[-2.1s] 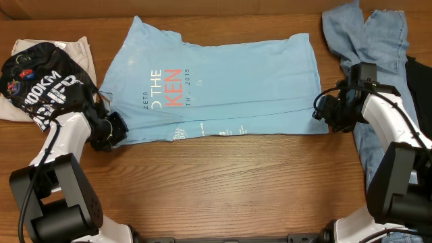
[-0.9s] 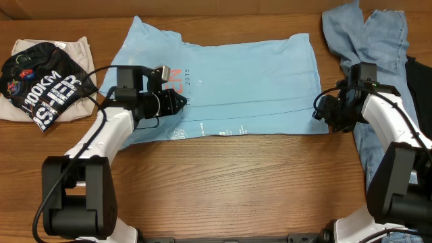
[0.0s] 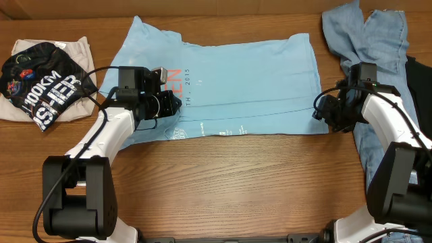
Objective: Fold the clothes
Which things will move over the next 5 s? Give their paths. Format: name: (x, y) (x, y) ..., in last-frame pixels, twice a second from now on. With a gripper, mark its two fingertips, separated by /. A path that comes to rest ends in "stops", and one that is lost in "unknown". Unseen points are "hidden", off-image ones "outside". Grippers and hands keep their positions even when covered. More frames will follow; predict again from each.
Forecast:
robot's left gripper: (177, 103)/(180, 103) (158, 118)/(177, 115) (115, 144)/(135, 139) (107, 151)/(120, 147) (108, 159)/(125, 154) (108, 154)/(122, 149) (113, 148)/(114, 148) (105, 136)/(105, 136) (99, 127)/(108, 125) (119, 154)/(130, 151) (113, 155)/(125, 150)

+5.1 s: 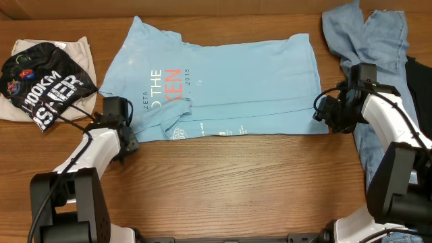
robot's left gripper: (110, 153)/(123, 147) (104, 151)/(119, 144) (104, 152)/(119, 144) (106, 148)/(122, 139) (111, 146)/(121, 141) (102, 147)/(104, 146) (77, 130)/(85, 128) (99, 144)/(110, 142) (115, 155)/(128, 149) (97, 153)/(110, 145) (99, 151)/(107, 147)
robot's right gripper: (314, 117)/(329, 124) (314, 119)/(325, 124) (303, 112)/(315, 116) (300, 119)/(311, 122) stops

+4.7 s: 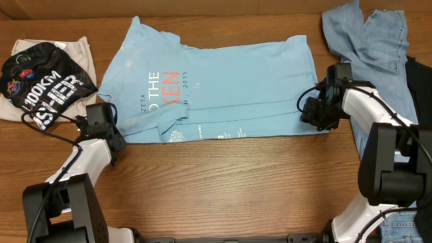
light blue printed T-shirt: (204, 90) (204, 90) (205, 87) (204, 90) (204, 90) (204, 90) (204, 90) (203, 99) (202, 110) (198, 116) (198, 116)
robot's left gripper: (96, 151)/(109, 143) (97, 146)/(101, 144) (79, 124)/(81, 124) (71, 119)/(82, 117) (100, 111)/(112, 110) (124, 121)/(137, 120) (129, 123)/(141, 122) (129, 140)/(142, 138) (125, 156)/(139, 152) (122, 162)/(134, 158) (121, 160)/(134, 155)
robot's right gripper: (302, 120)/(312, 124) (302, 121)/(312, 124) (302, 121)/(312, 124) (302, 120)/(312, 124) (302, 120)/(312, 124) (302, 121)/(312, 124) (303, 122)/(313, 126) (304, 129)/(314, 133) (306, 146)/(317, 151) (309, 155)/(320, 160) (311, 154)/(322, 160)

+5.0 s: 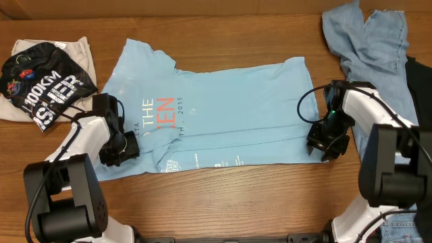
robot's left gripper: (121, 161)/(134, 156) (107, 127)/(139, 117) (96, 71)/(128, 64) (108, 68)/(135, 63) (112, 71)/(130, 68) (125, 81)/(126, 81) (128, 90)/(129, 90) (129, 92)/(130, 91) (131, 91)/(132, 91) (129, 91)/(129, 91) (125, 86)/(125, 86)
robot's right gripper: (310, 155)/(322, 160) (312, 115)/(335, 125) (312, 112)/(336, 121) (313, 117)/(335, 124) (313, 117)/(334, 124) (316, 87)/(334, 93) (297, 76)/(317, 81) (294, 54)/(315, 58) (300, 64)/(301, 64) (309, 54)/(309, 54) (321, 81)/(321, 82)

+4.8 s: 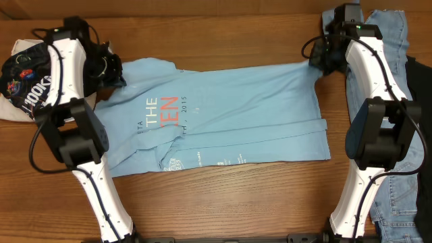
light blue printed T-shirt: (204, 117) (205, 123) (205, 128) (206, 134) (207, 137) (209, 140) stops
robot's left gripper: (125, 83)/(125, 83) (125, 86)/(125, 85) (116, 91)/(117, 91) (102, 97)/(102, 97) (110, 121)/(110, 121) (110, 131)/(110, 131) (112, 143)/(112, 142) (112, 144)/(112, 144) (113, 149)/(114, 149) (111, 150)/(113, 149) (107, 147)/(119, 140)
robot's right gripper: (317, 68)/(317, 68) (328, 85)/(328, 85) (327, 90)/(327, 90) (328, 99)/(328, 99) (329, 105)/(329, 105) (329, 113)/(329, 113) (326, 127)/(327, 128) (328, 126)/(332, 127) (331, 127)/(335, 128) (311, 127)/(315, 129) (307, 136)/(311, 137)

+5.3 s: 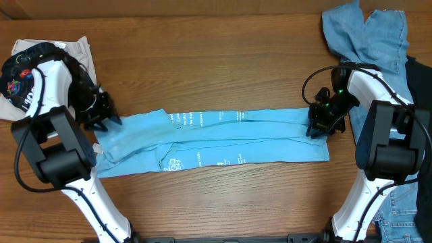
robot's left gripper: (109, 130)/(123, 123) (126, 120)/(141, 114) (140, 120)/(155, 116) (138, 112)/(155, 109) (152, 115)/(161, 115) (155, 119)/(155, 119) (165, 104)/(165, 104) (192, 120)/(192, 120) (188, 126)/(191, 126) (178, 123)/(184, 125) (154, 111)/(160, 112)

